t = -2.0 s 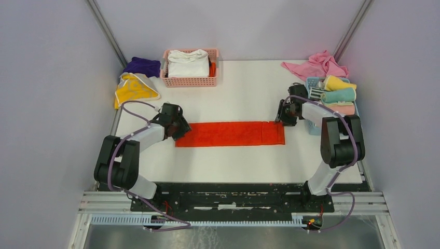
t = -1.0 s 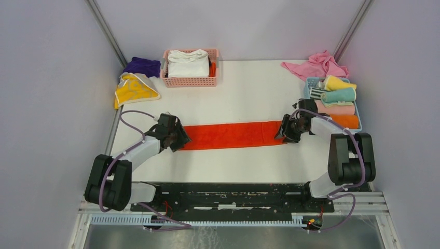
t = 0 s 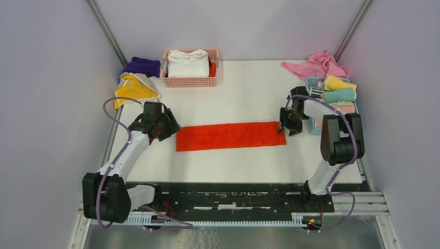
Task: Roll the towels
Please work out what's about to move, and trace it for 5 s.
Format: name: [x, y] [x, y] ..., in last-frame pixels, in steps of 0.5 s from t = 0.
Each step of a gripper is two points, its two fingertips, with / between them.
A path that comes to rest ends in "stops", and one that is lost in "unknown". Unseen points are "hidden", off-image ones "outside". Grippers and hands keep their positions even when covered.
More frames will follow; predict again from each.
red towel: [231, 136] [238, 135] [246, 132] [246, 131] [237, 133] [234, 135] stops
robot's left gripper: [170, 134]/[181, 128] [171, 135]/[182, 129] [177, 140]/[187, 134] [197, 142]/[204, 137] [206, 141]/[208, 139] [208, 141]/[209, 141] [209, 141]/[209, 141] [208, 141]/[209, 140] [197, 143]/[203, 140] [220, 129]/[224, 128] [209, 136]/[210, 135]
robot's right gripper: [279, 133]/[288, 135] [282, 137]/[282, 138] [298, 114]/[298, 114] [269, 118]/[269, 118] [239, 126]/[239, 126] [222, 131]/[222, 131] [218, 138]/[218, 138] [215, 137]/[216, 137] [223, 136]/[231, 133] [244, 125]/[251, 126] [247, 128]/[253, 131]

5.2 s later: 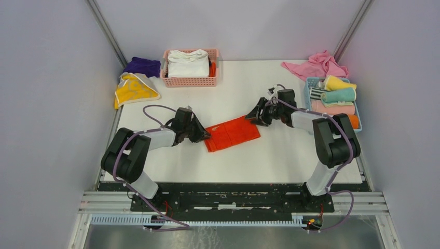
robot's left gripper: [208, 136]/[210, 135] [207, 136]/[210, 133] [203, 133]/[210, 129] [197, 139]/[206, 136] [198, 139]/[204, 137] [210, 115]/[220, 114] [205, 126]/[215, 123] [221, 121]/[228, 119] [210, 112]/[220, 109] [182, 127]/[196, 119] [184, 141]/[195, 132]
robot's right gripper: [245, 118]/[250, 121] [245, 118]/[250, 121] [256, 130]/[263, 133] [249, 124]/[258, 124] [241, 131]/[249, 130] [243, 151]/[251, 151] [228, 116]/[235, 116] [234, 114]/[240, 117] [242, 108]/[249, 111] [248, 137]/[257, 140] [226, 137]/[236, 138]

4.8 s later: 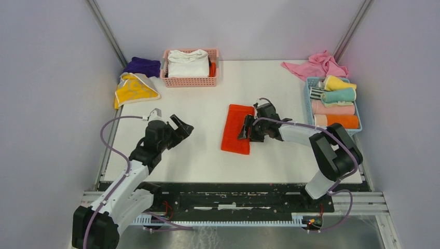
red towel: [238, 129] [228, 125] [229, 125] [229, 126] [229, 128] stops
robot's left gripper: [179, 136]/[192, 127] [190, 144]/[200, 135] [195, 144]/[204, 136] [198, 144]/[206, 136] [201, 145]/[209, 137] [204, 143]/[209, 136] [203, 142]/[204, 141] [192, 143]/[199, 136] [198, 145]/[204, 138] [204, 141]/[209, 136] [206, 139]/[210, 134]
robot's right gripper: [238, 138]/[247, 140] [231, 139]/[241, 138] [218, 144]/[224, 137] [222, 150]/[226, 144] [222, 148]/[222, 148] [221, 151]/[221, 151] [220, 153]/[220, 153] [219, 151]/[219, 151] [222, 151]/[222, 151] [222, 149]/[222, 149] [222, 141]/[229, 138]

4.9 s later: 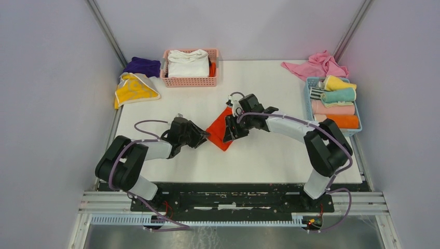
red towel: [226, 129] [227, 127] [226, 127] [228, 126] [230, 125] [231, 125] [230, 125] [222, 133] [217, 138] [221, 135] [223, 134]
robot's left gripper: [205, 139]/[209, 134] [206, 138]/[210, 133] [206, 138]/[211, 132] [208, 135]/[212, 130] [210, 133]/[212, 130] [210, 133]/[213, 129] [210, 133]/[213, 129] [194, 144]/[201, 136] [190, 149]/[197, 140] [196, 148]/[203, 139] [202, 141]/[208, 134]
robot's right gripper: [223, 141]/[229, 139] [219, 147]/[224, 141] [221, 143]/[221, 143] [221, 144]/[222, 144] [217, 141]/[222, 135] [221, 144]/[225, 138] [220, 142]/[223, 138] [213, 153]/[213, 153] [213, 152]/[213, 152] [217, 150]/[217, 150] [219, 148]/[219, 148]

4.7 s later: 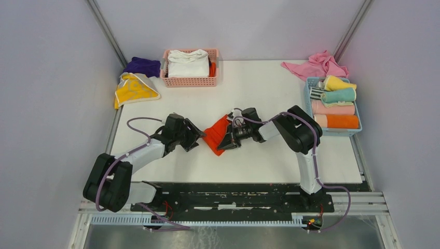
robot's left gripper: [198, 143]/[206, 135] [205, 138]/[209, 133] [208, 137]/[210, 135] [209, 137]/[211, 135] [207, 138]/[211, 134] [193, 144]/[201, 136] [197, 148]/[205, 139] [209, 139]/[214, 133] [215, 138]/[218, 136] [214, 140]/[216, 138] [211, 140]/[214, 138]
robot's right gripper: [218, 149]/[218, 149] [219, 148]/[219, 148] [223, 145]/[228, 144] [216, 152]/[223, 144] [219, 149]/[219, 149] [218, 153]/[218, 153] [220, 151]/[220, 151] [222, 152]/[222, 152] [227, 151]/[231, 151] [222, 154]/[229, 147] [219, 156]/[225, 148]

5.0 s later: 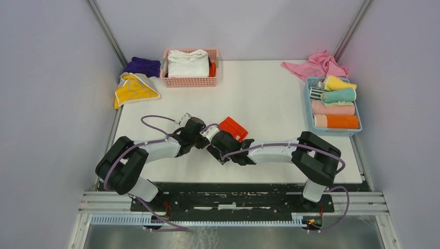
red towel: [229, 136] [224, 136] [212, 141] [212, 142] [211, 140] [212, 139] [213, 138] [213, 138] [211, 139] [213, 140] [216, 142]
robot's left gripper: [211, 140]/[213, 138] [205, 142]/[209, 138] [193, 145]/[201, 137] [191, 149]/[200, 138] [194, 146]/[201, 138] [199, 140]/[202, 136] [199, 139]/[202, 136] [200, 139]/[204, 135] [193, 144]/[200, 136] [195, 146]/[202, 137] [204, 144]/[209, 136]
robot's right gripper: [218, 155]/[225, 148] [220, 150]/[220, 150] [212, 152]/[212, 152] [213, 153]/[213, 153] [213, 151]/[213, 151] [214, 147]/[218, 146] [209, 153]/[215, 143] [210, 151]/[212, 147] [212, 149]/[212, 149] [214, 152]/[214, 152] [216, 153]/[216, 153]

